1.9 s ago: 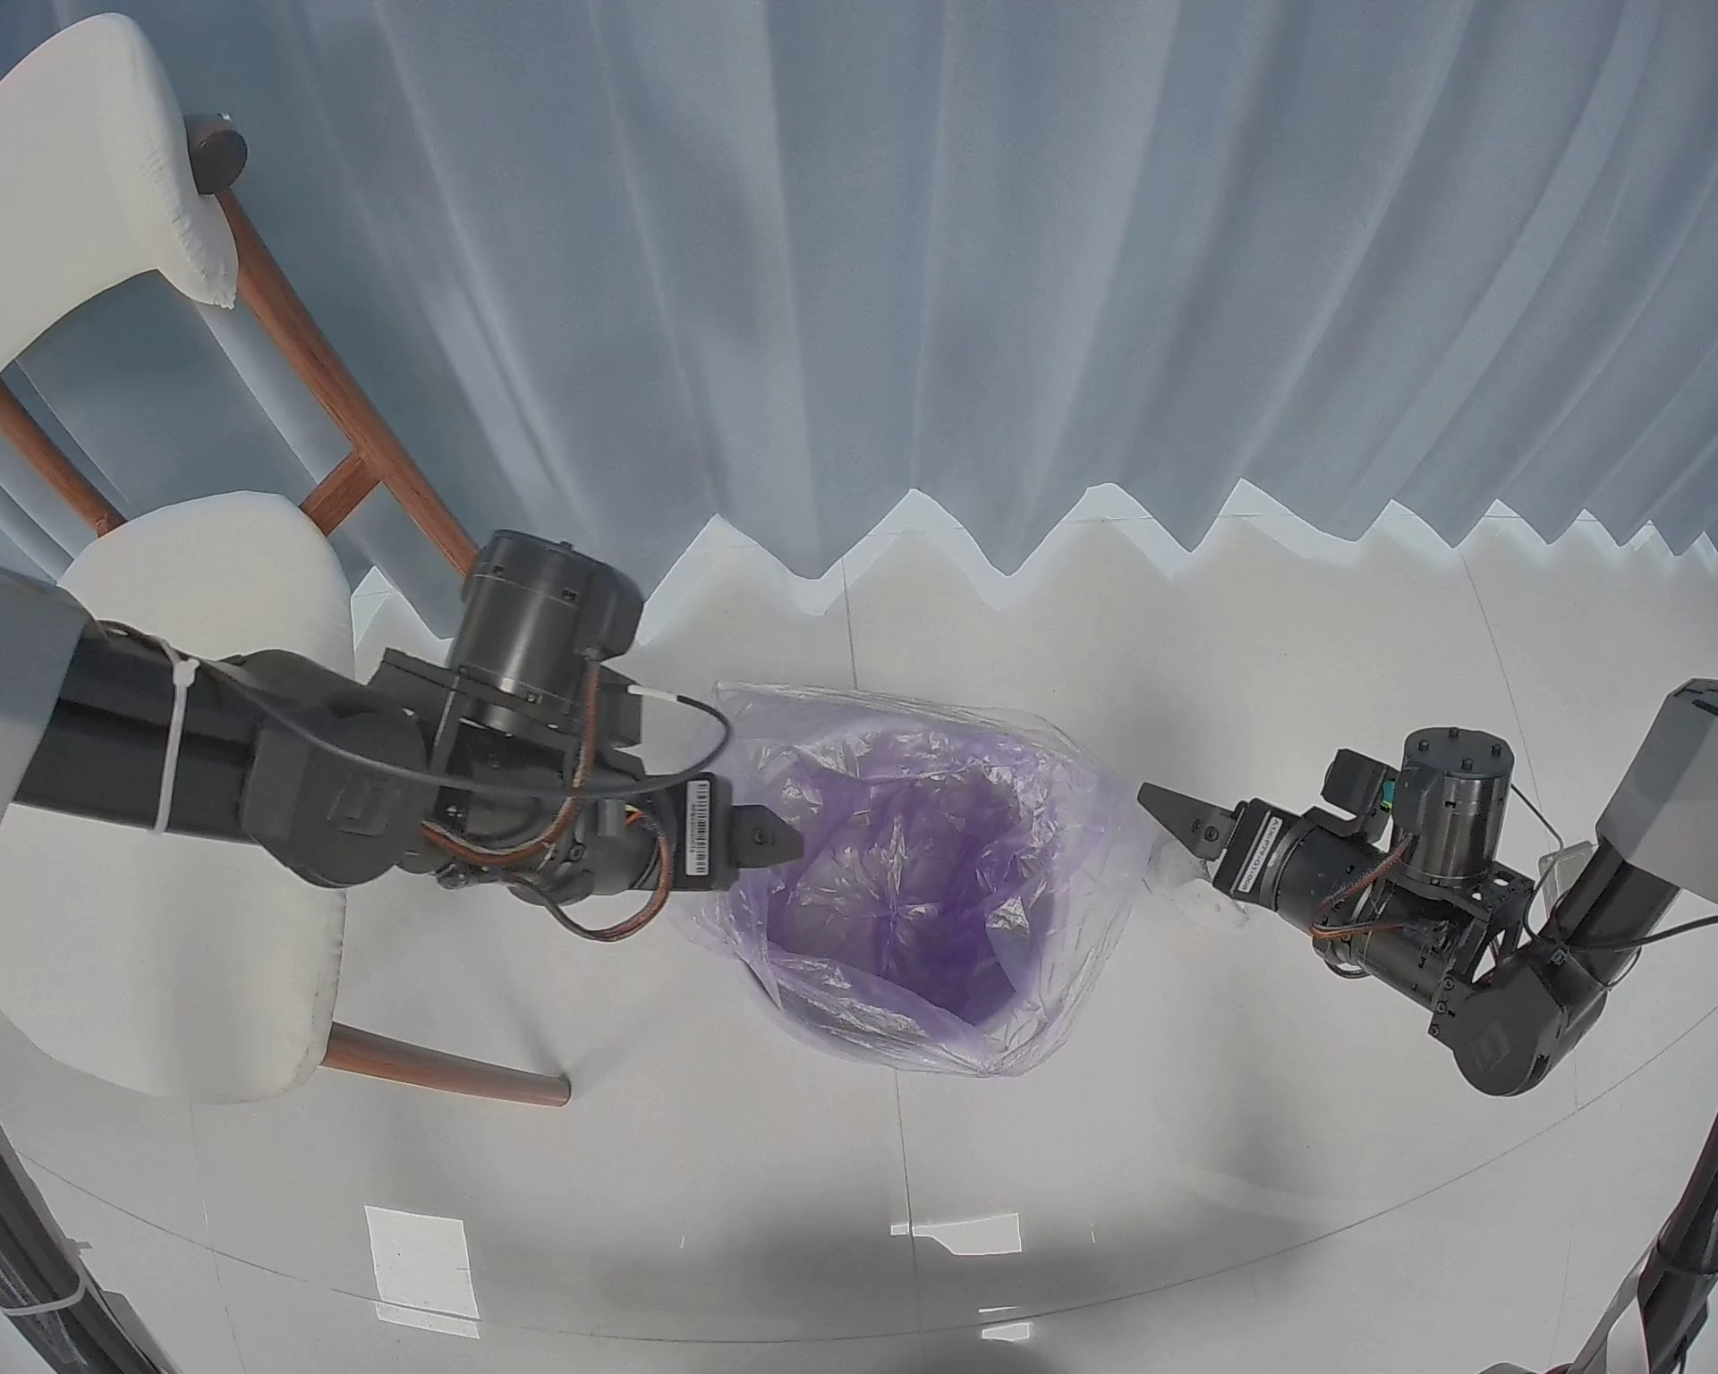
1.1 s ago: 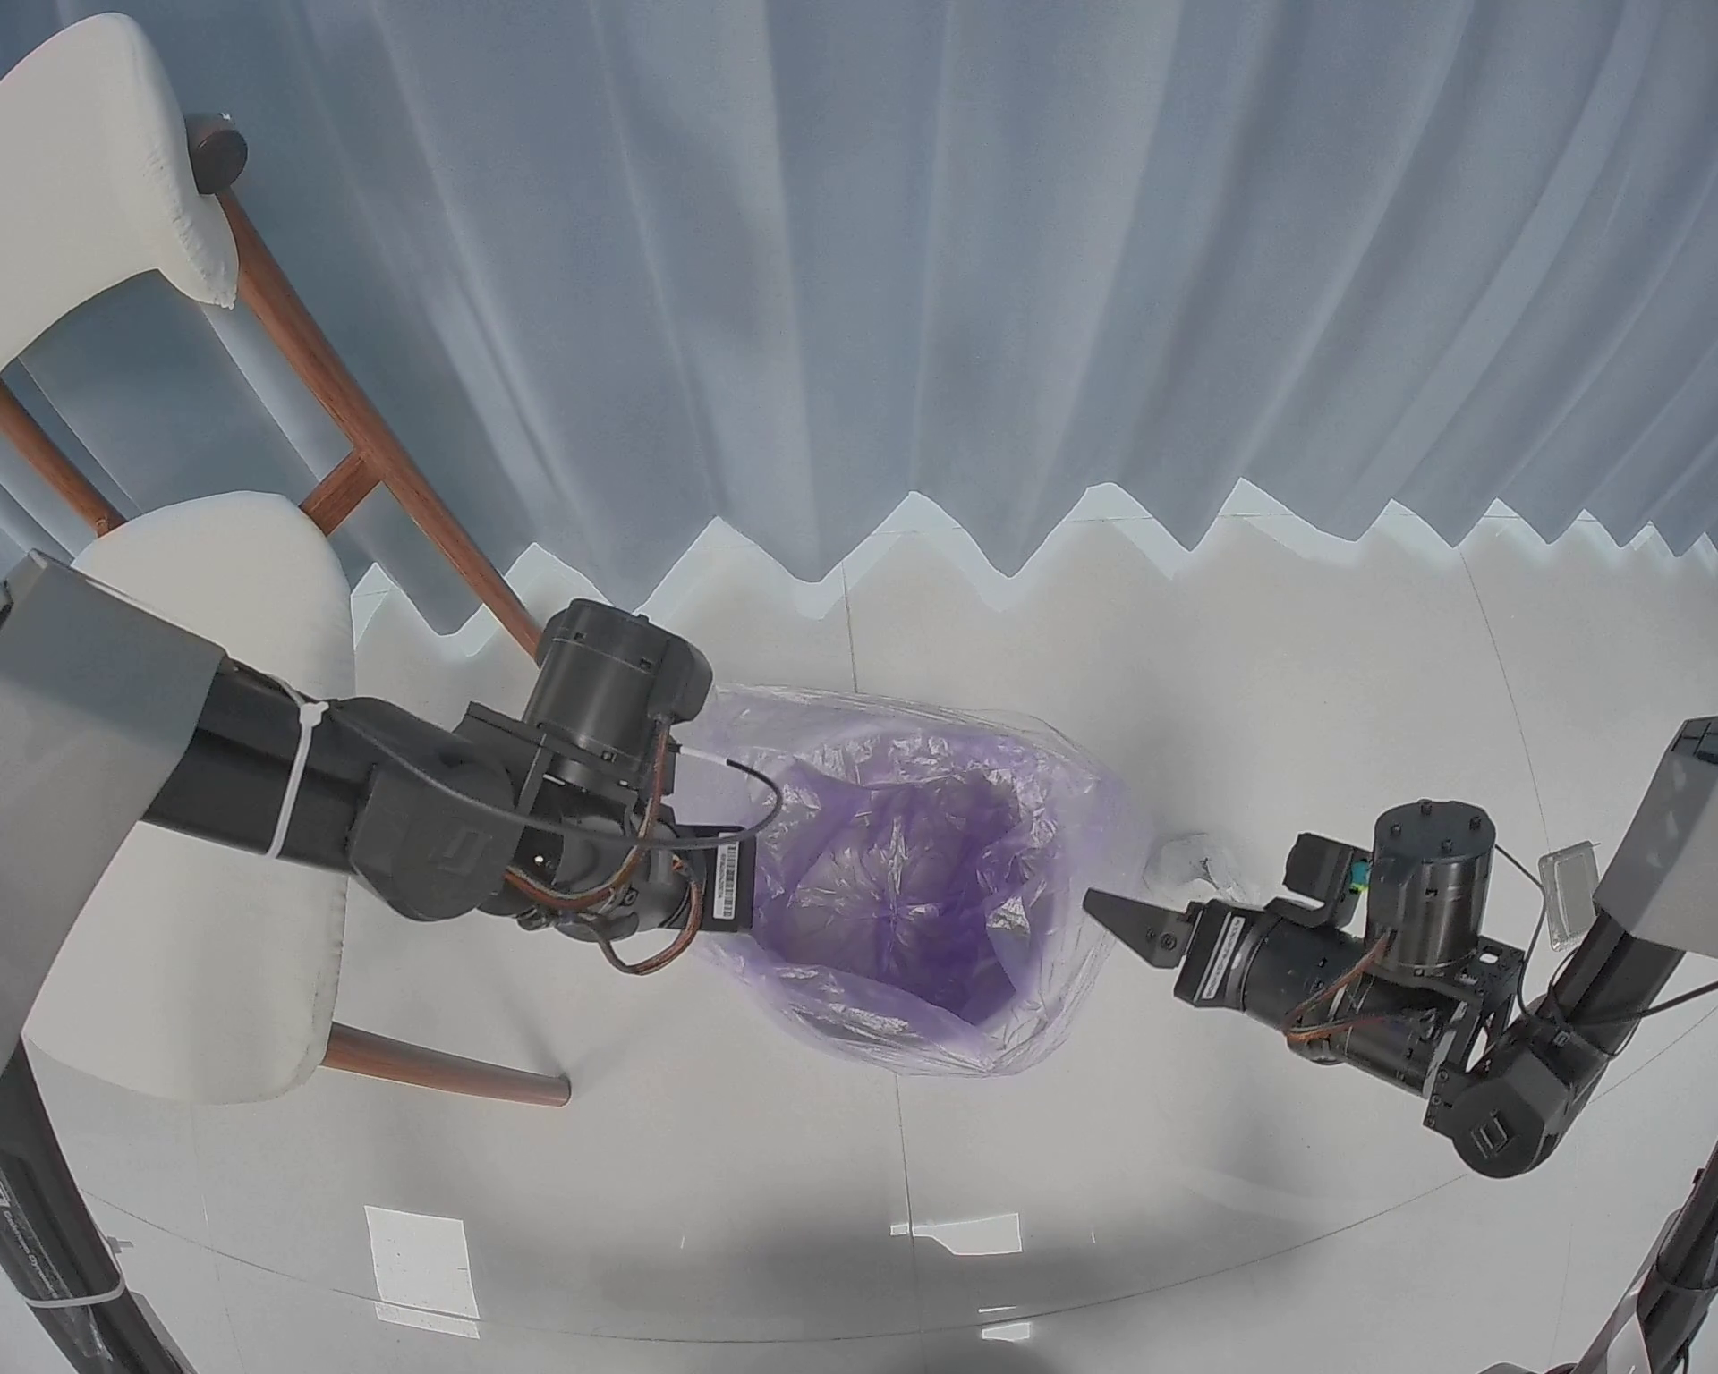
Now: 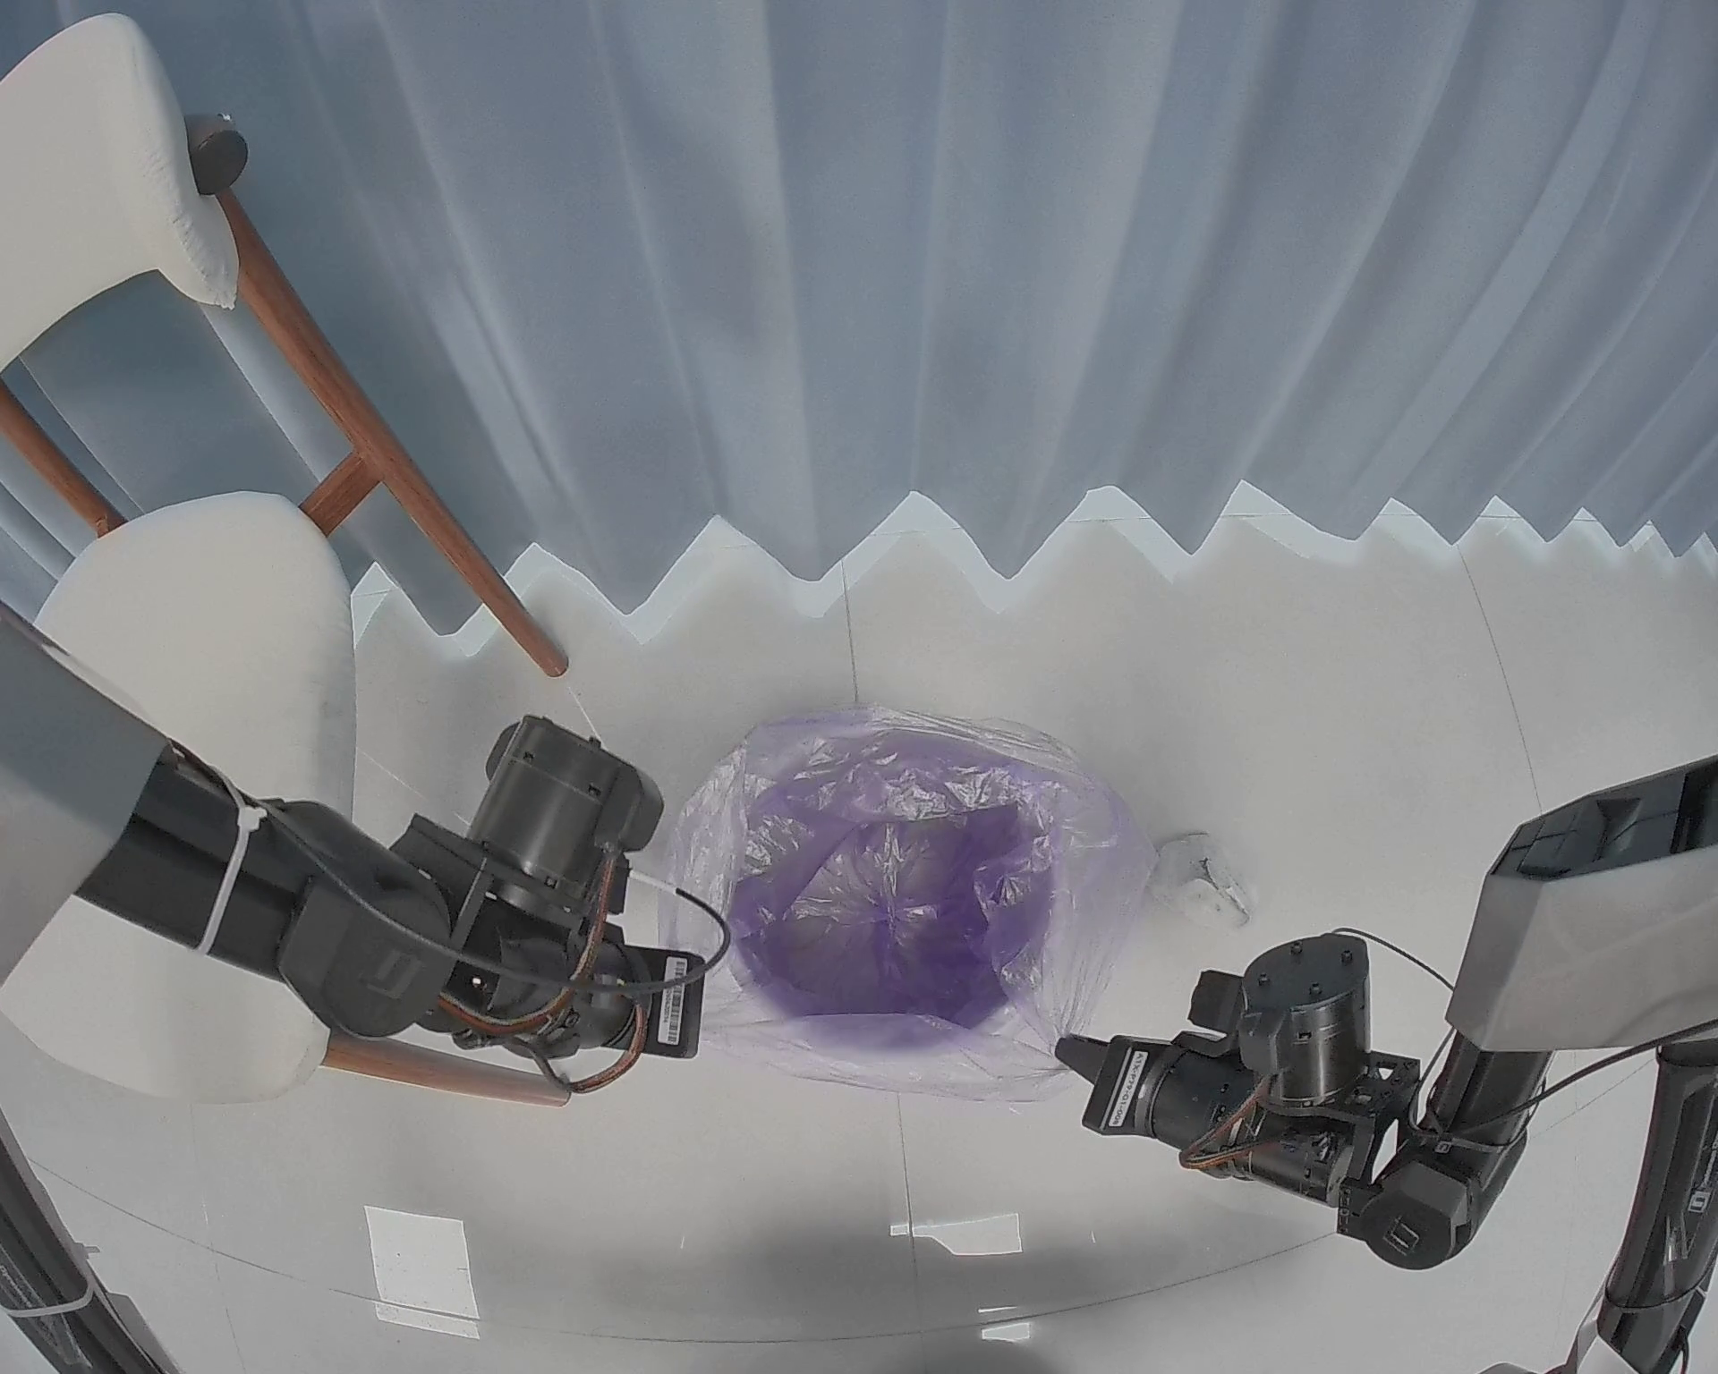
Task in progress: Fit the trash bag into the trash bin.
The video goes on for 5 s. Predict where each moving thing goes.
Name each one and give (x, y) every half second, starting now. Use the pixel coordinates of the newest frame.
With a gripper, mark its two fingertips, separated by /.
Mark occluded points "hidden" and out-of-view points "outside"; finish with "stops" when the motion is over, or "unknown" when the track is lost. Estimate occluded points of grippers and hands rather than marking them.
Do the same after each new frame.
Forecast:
robot's left gripper: (661, 1002)/(669, 1003) (672, 1050)/(679, 1051) (678, 995)/(685, 995) (614, 996)/(744, 996) (599, 888)/(733, 880) (653, 772)/(783, 769) (679, 766)/(802, 764) (694, 749)/(700, 749) (688, 770)/(693, 770) (708, 732)/(713, 731) (713, 695)/(718, 694)
robot's right gripper: (1067, 1050)/(1073, 1050) (1057, 1098)/(1064, 1098) (1065, 1065)/(1071, 1066) (1042, 1057)/(1143, 1069) (1100, 953)/(1191, 970) (1101, 769)/(1192, 794) (1078, 786)/(1159, 800) (1111, 772)/(1117, 773) (1093, 786)/(1098, 787) (1089, 764)/(1094, 765) (1083, 720)/(1089, 722)

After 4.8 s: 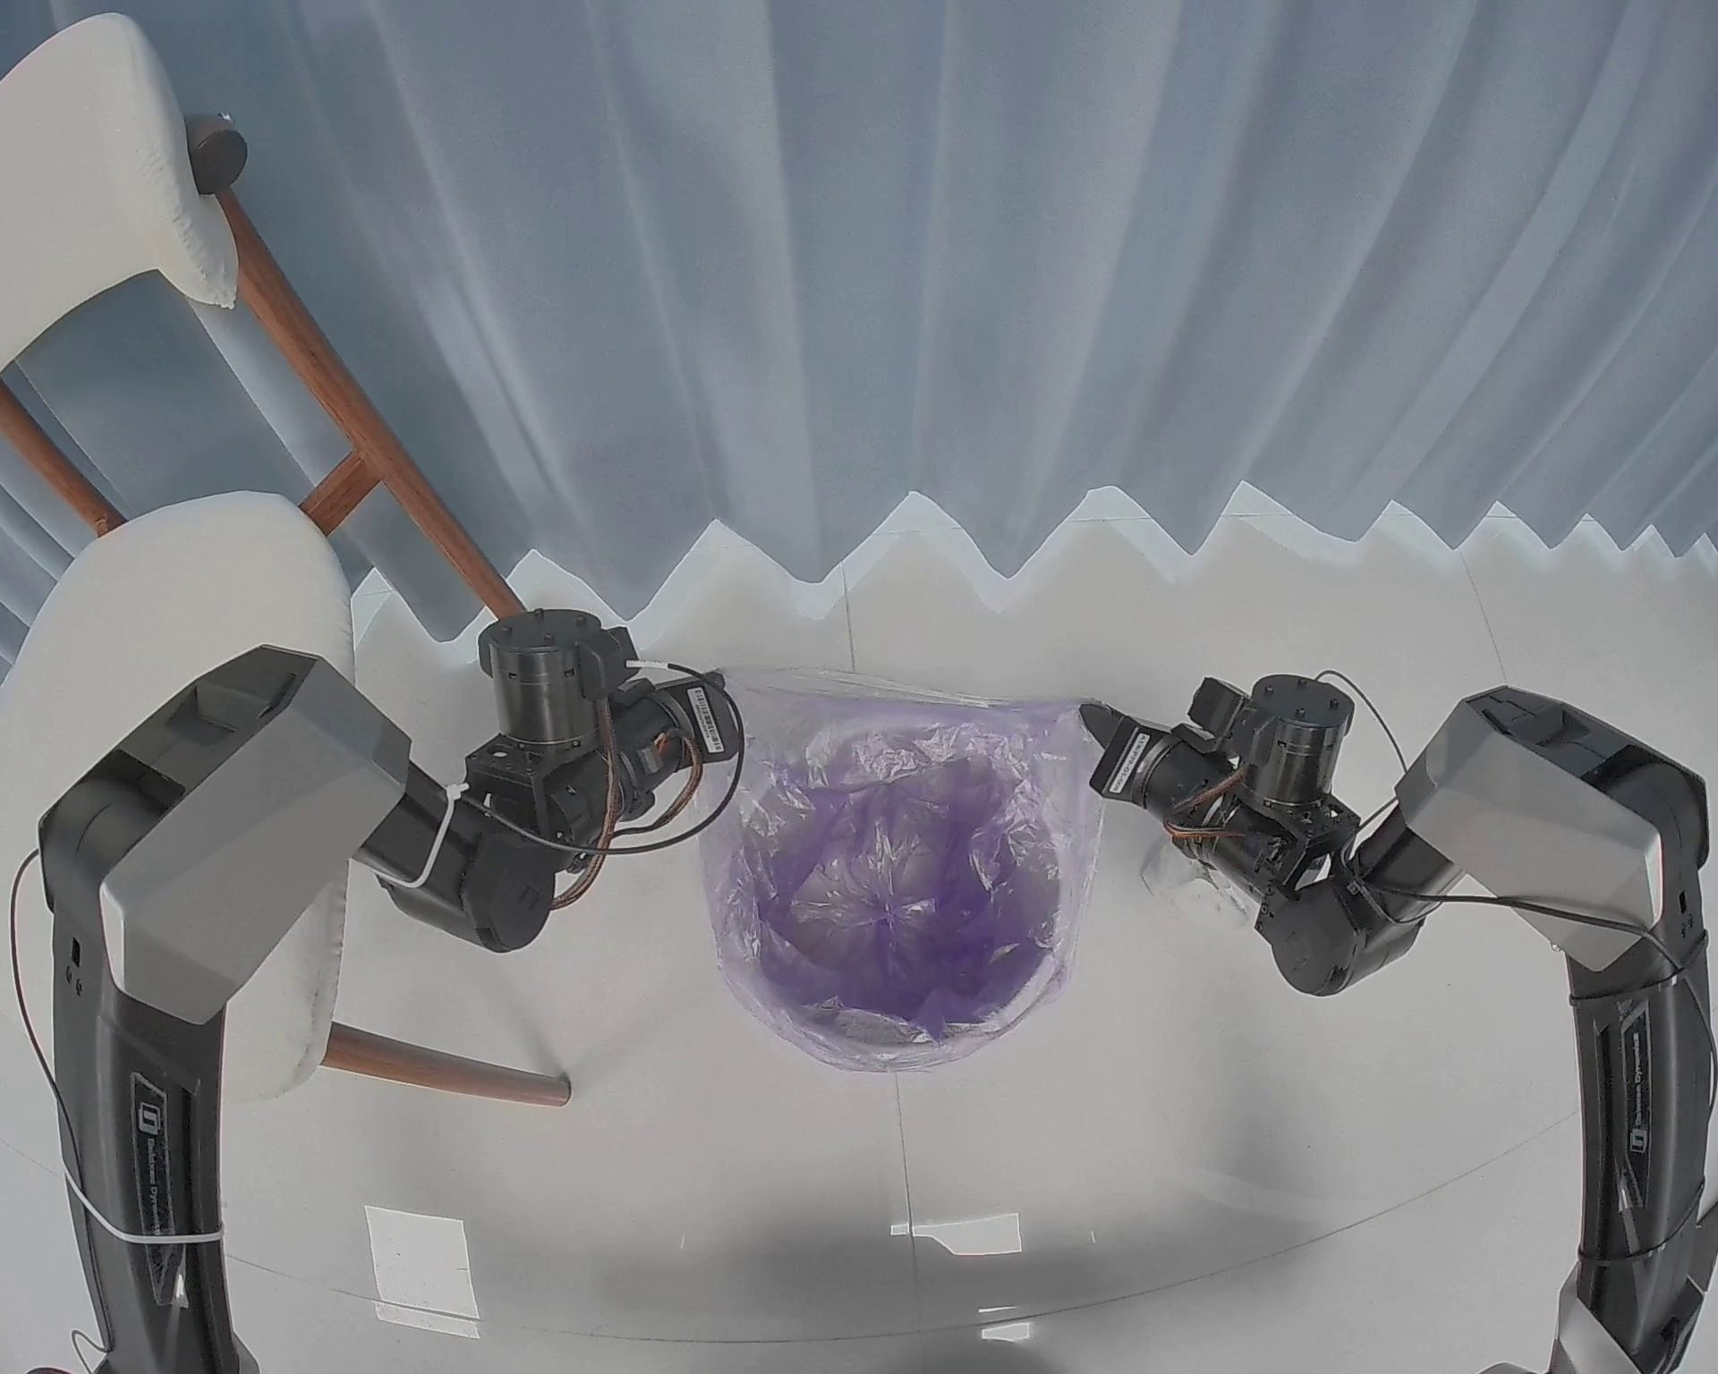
robot's left gripper: (710, 681)/(716, 680) (703, 737)/(708, 736) (691, 754)/(696, 752) (640, 788)/(712, 743) (629, 799)/(715, 727) (678, 975)/(797, 949) (735, 966)/(741, 965) (681, 1054)/(686, 1053) (702, 1029)/(708, 1028) (667, 1030)/(761, 1011) (610, 1033)/(724, 1009)
robot's right gripper: (1087, 715)/(1092, 716) (1079, 756)/(1084, 758) (1085, 782)/(1096, 786) (1093, 810)/(1168, 846) (1130, 841)/(1205, 877) (1139, 838)/(1215, 876) (1140, 838)/(1216, 876) (1138, 841)/(1214, 878) (1147, 838)/(1224, 876) (1174, 823)/(1248, 865) (1240, 855)/(1314, 888)

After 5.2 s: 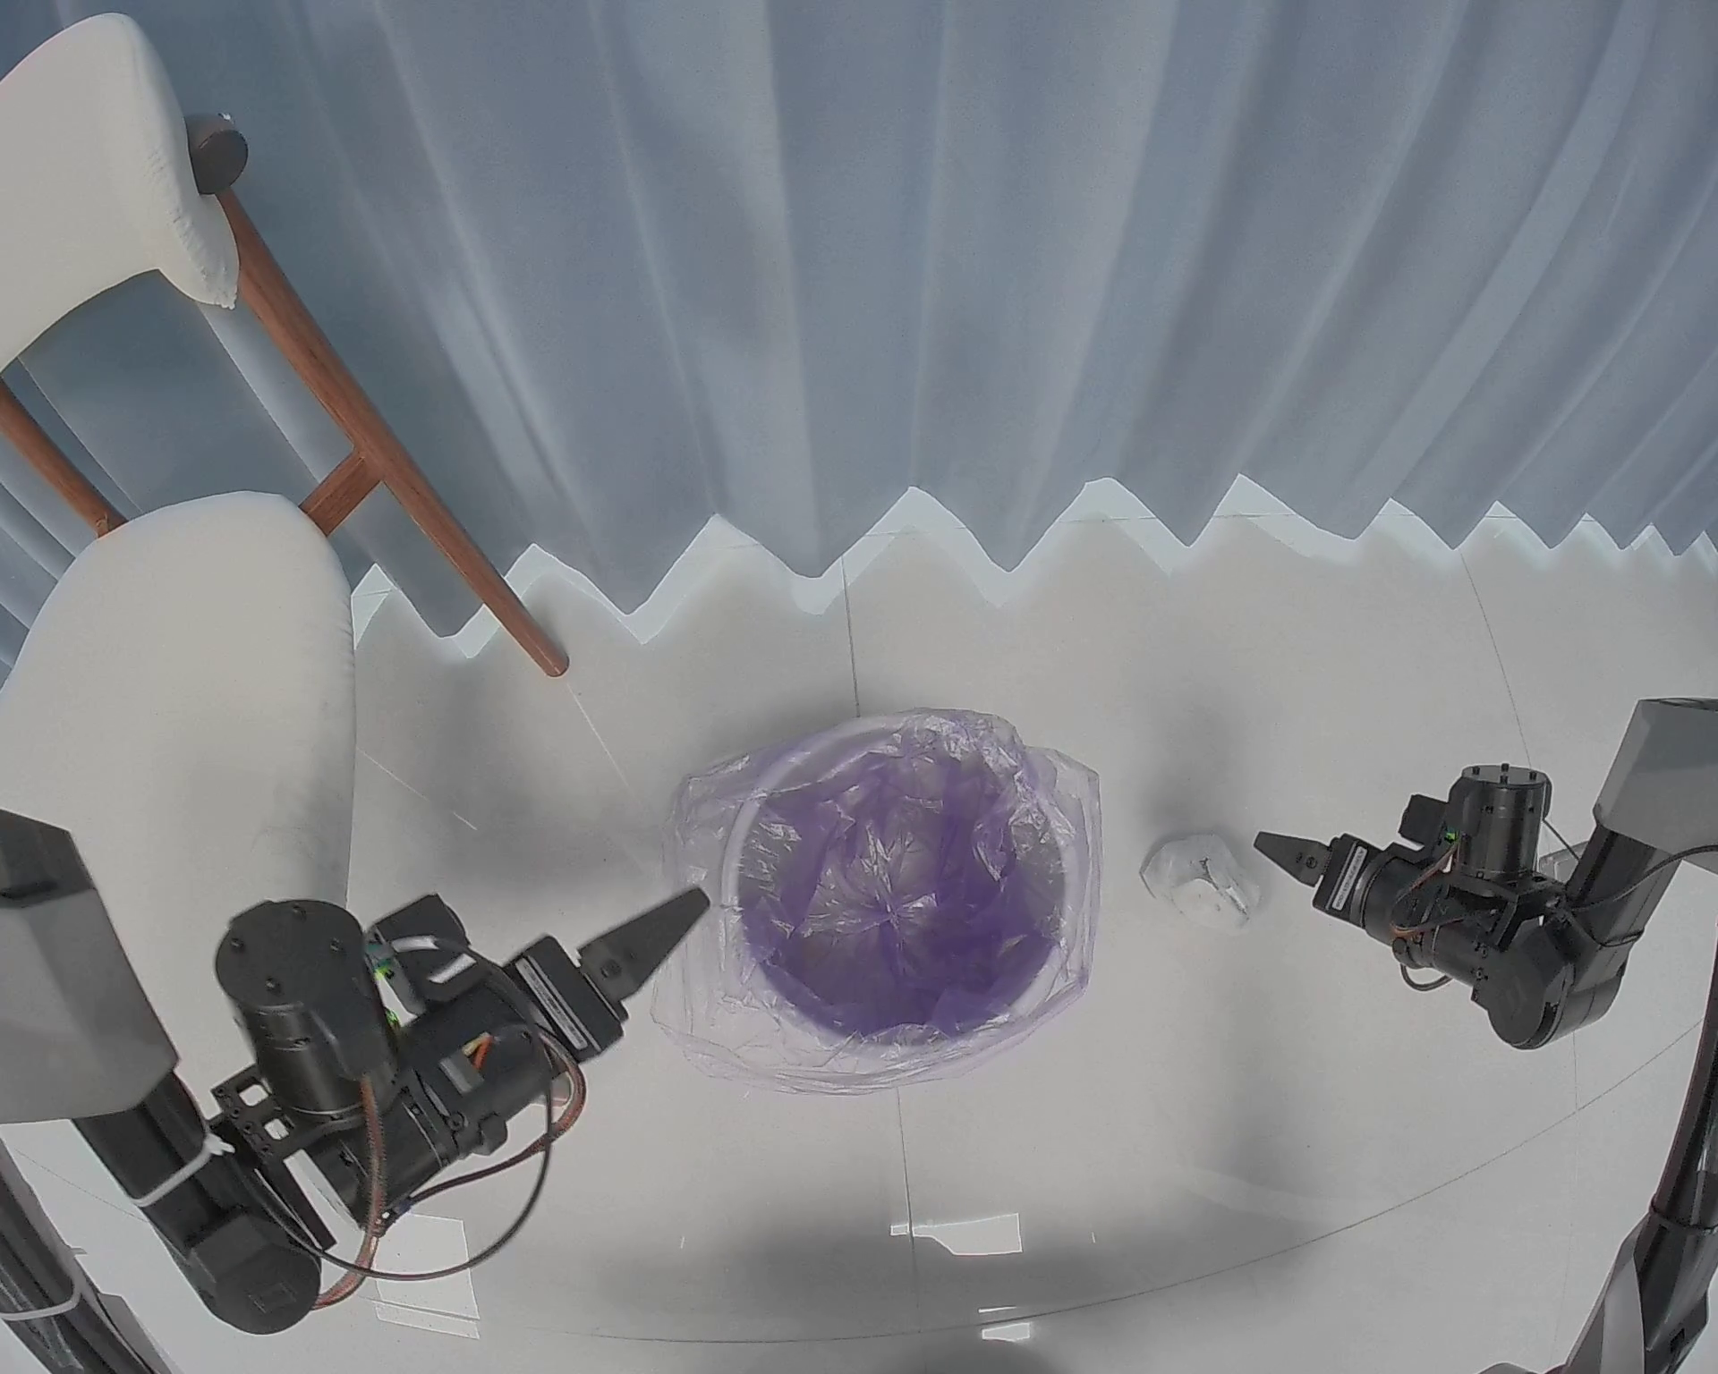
purple plastic trash bag: (886, 899) (886, 899) (886, 899) (886, 899) (876, 900) (832, 892) (800, 865) (787, 850) stops
crumpled white paper ball: (1200, 878) (1200, 878) (1200, 878) (1200, 878) (1194, 879) (1165, 879) (1140, 868) (1129, 861) stops
robot's left gripper: (608, 961)/(698, 903) (547, 925)/(584, 830) (516, 962)/(551, 874) (516, 962)/(554, 876) (518, 966)/(527, 853) (515, 963)/(524, 854) (528, 976)/(545, 872) (537, 982)/(568, 892) (557, 998)/(593, 912) stops
robot's right gripper: (1263, 845)/(1337, 878) (1295, 890)/(1374, 909) (1183, 1009)/(1263, 1019) (1004, 1109)/(1091, 1134) (1189, 961)/(1264, 997) (1082, 960)/(1168, 979) (951, 1056)/(1053, 1057) (972, 978)/(1065, 1000) (960, 919)/(1049, 948) (944, 955)/(1038, 970) (953, 980)/(1049, 993)

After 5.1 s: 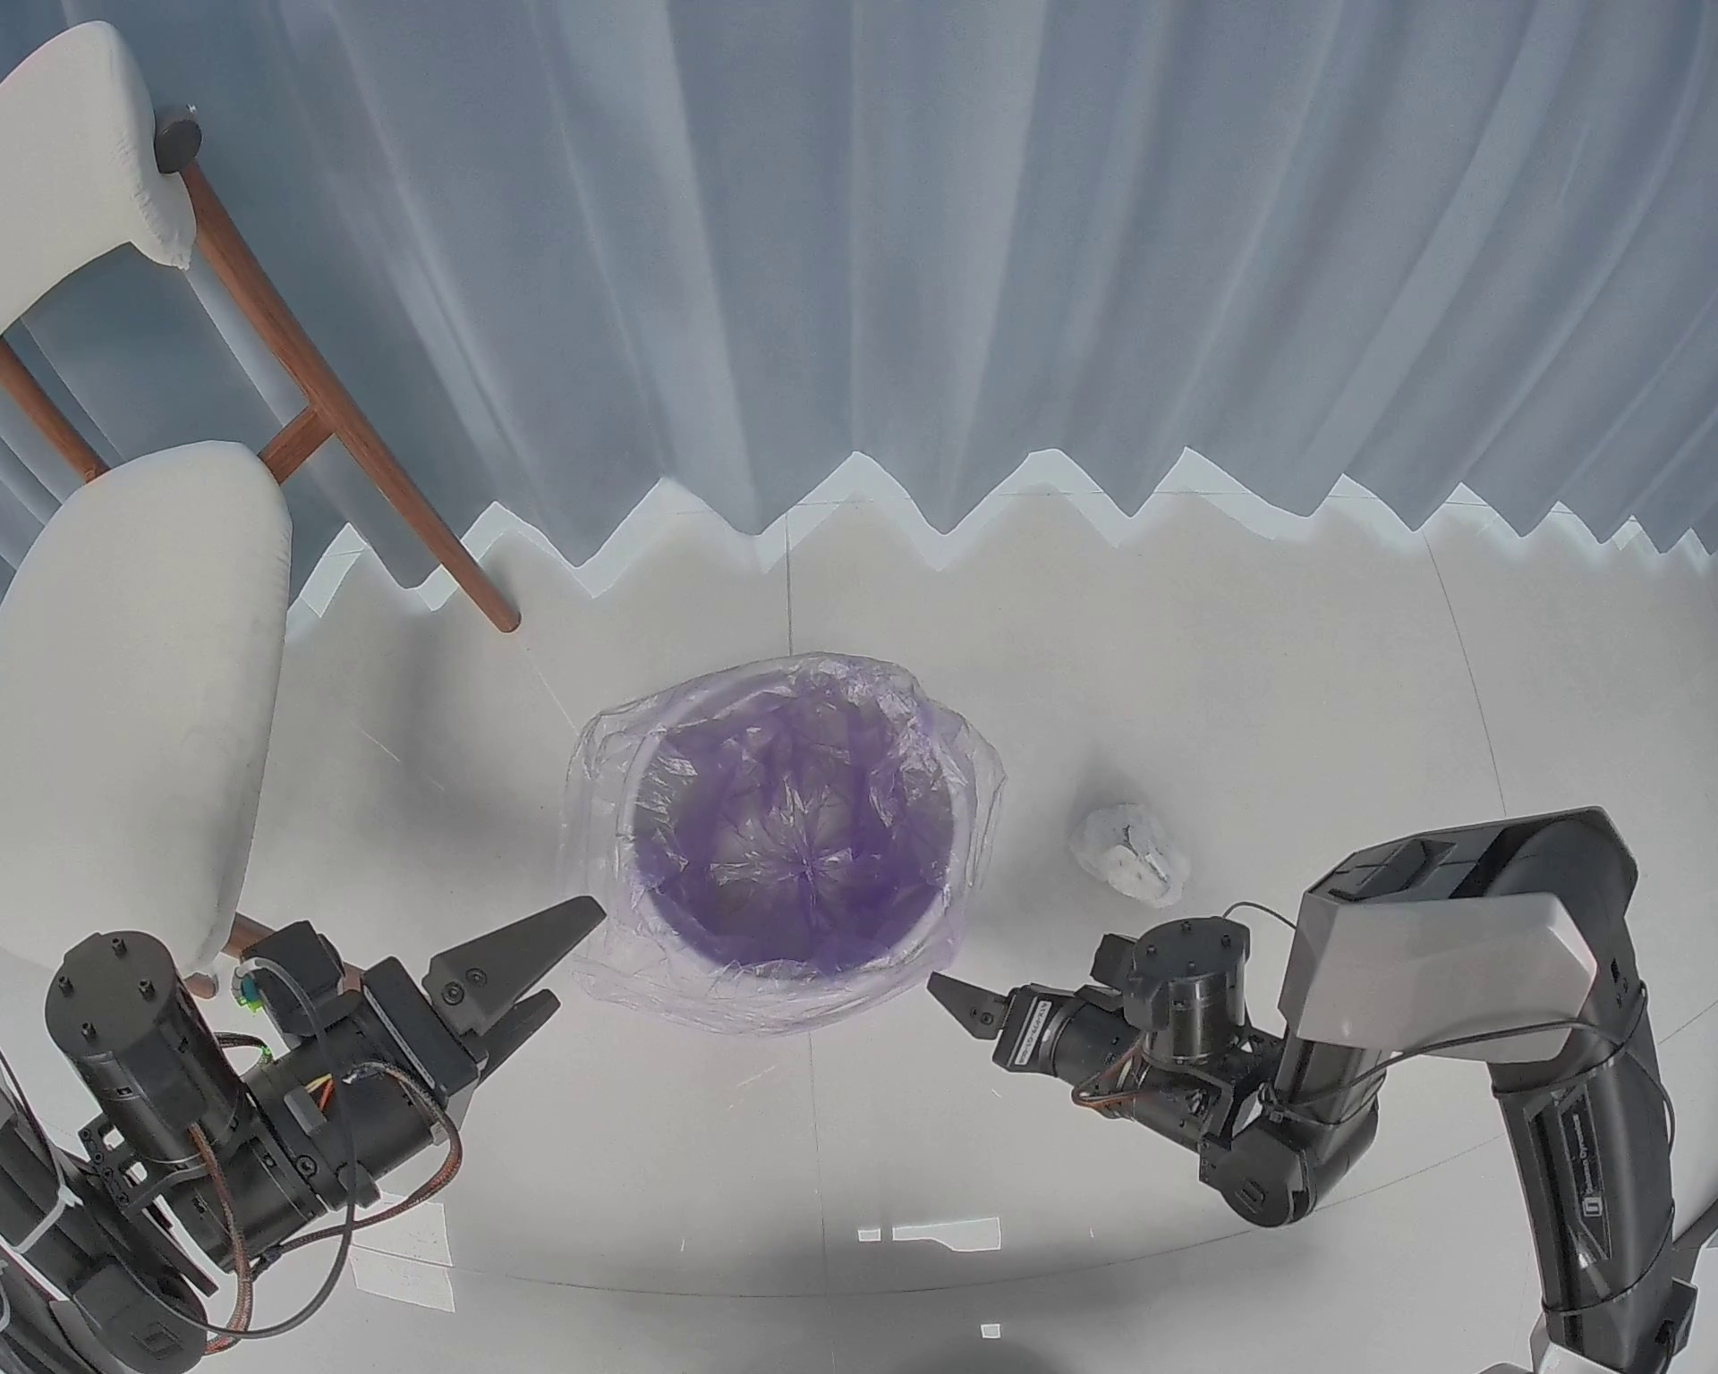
robot's right gripper: (939, 985)/(1034, 998) (769, 1081)/(867, 1079) (703, 1018)/(802, 1028) (751, 1007)/(778, 1010) (770, 1063)/(776, 1064) (753, 1033)/(793, 1040) (898, 1055)/(1007, 1075) (1155, 969)/(1250, 941) (1126, 927)/(1210, 884) (1133, 901)/(1211, 856) (1147, 880)/(1168, 867)

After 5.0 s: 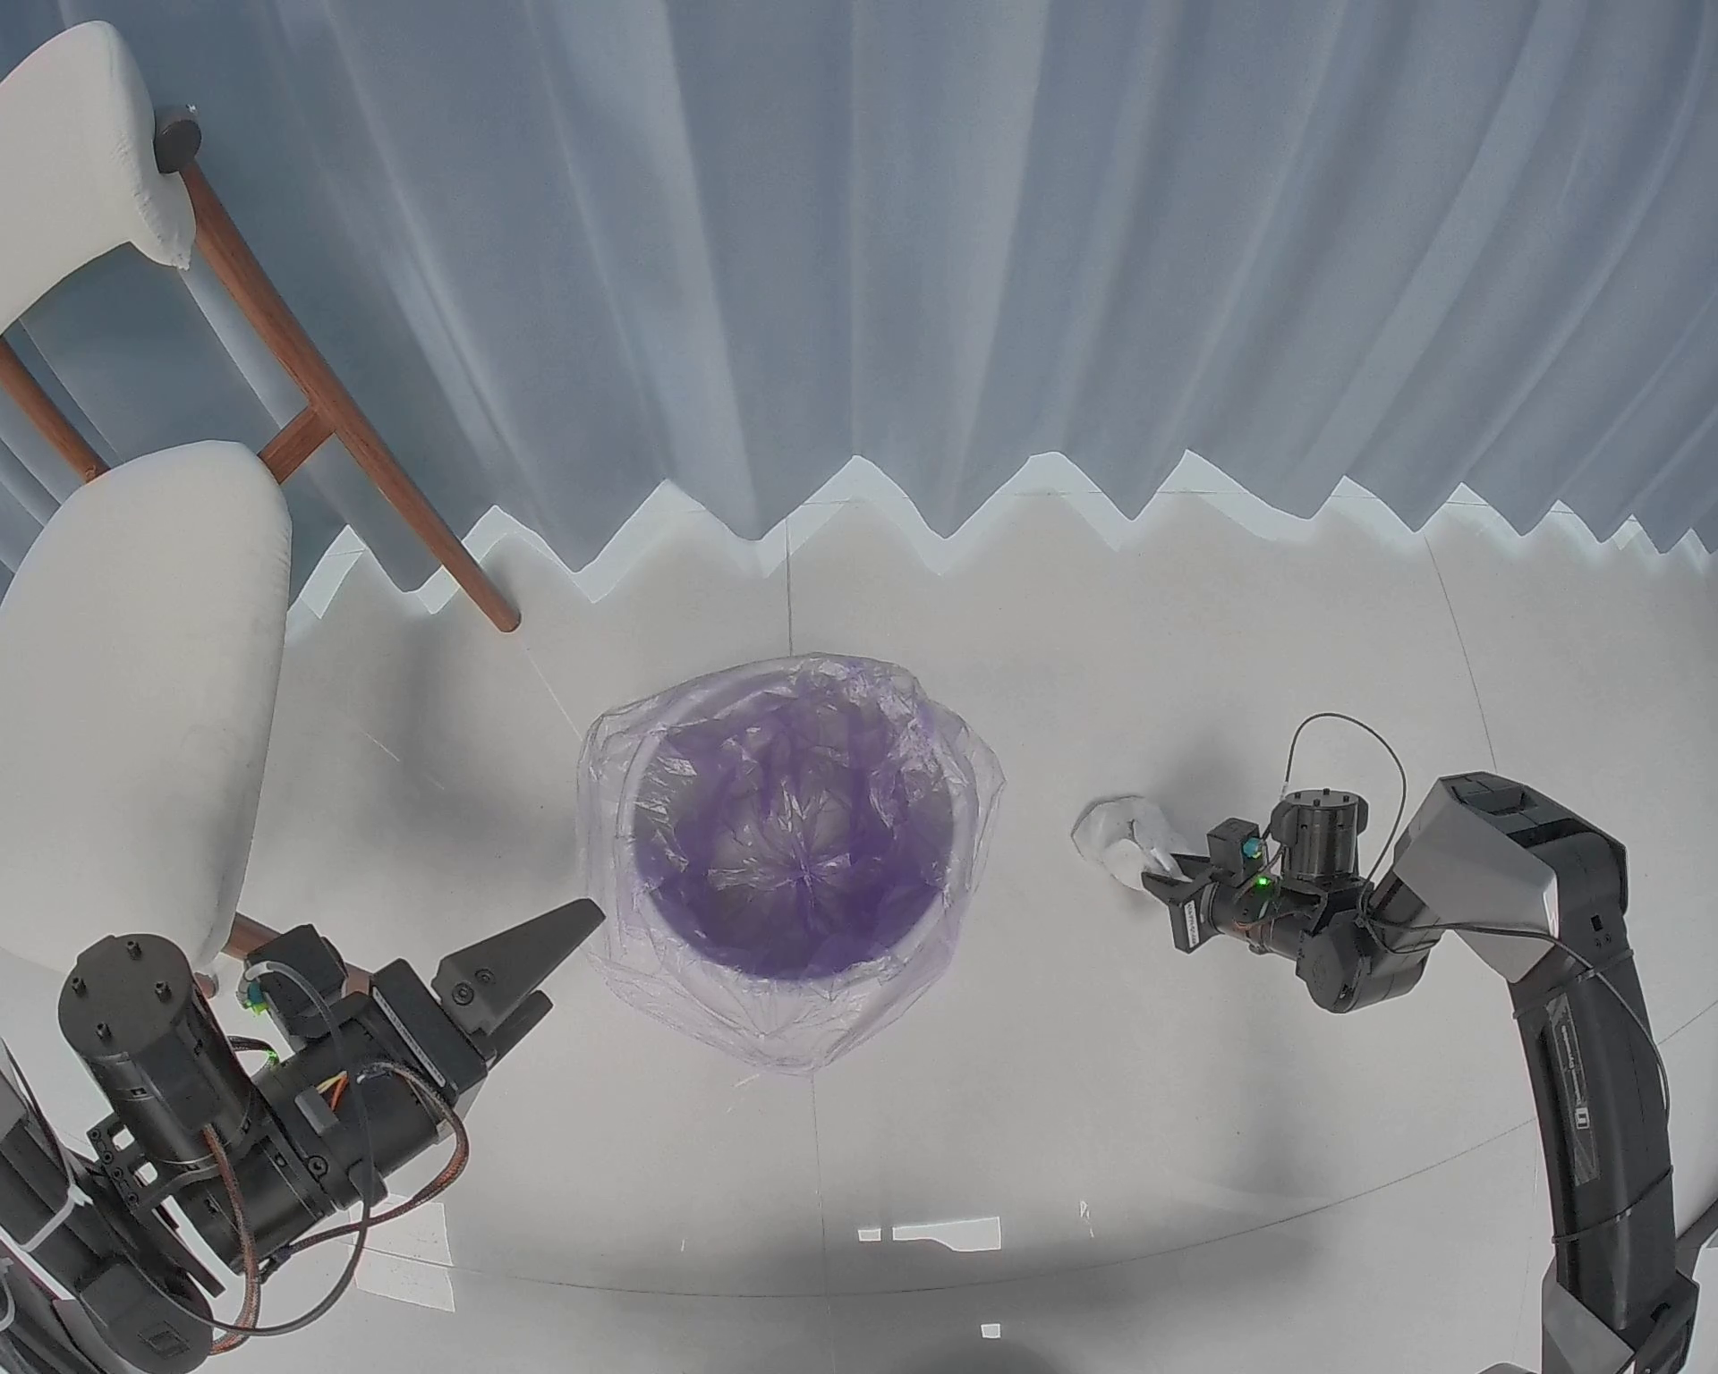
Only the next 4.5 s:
crumpled white paper ball: (1130, 845) (1146, 770) (966, 612) (883, 714) (800, 816) (822, 890) (827, 904) stops
robot's left gripper: (542, 996)/(590, 916) (517, 954)/(556, 880) (487, 814)/(497, 768) (411, 687)/(423, 645) (389, 668)/(403, 623) (358, 662)/(373, 629) (222, 824)/(265, 857) (120, 1059)/(197, 1180) (65, 1136)/(174, 1185) (87, 1156)/(212, 1227)
robot's right gripper: (1147, 880)/(1168, 867) (1172, 801)/(1178, 797) (999, 651)/(1008, 650) (841, 803)/(851, 801) (803, 841)/(850, 830) (907, 697)/(1028, 687) (1415, 601)/(1500, 622) (1601, 851)/(1679, 814) (1606, 1130)/(1697, 1074) (1607, 1160)/(1699, 1093)

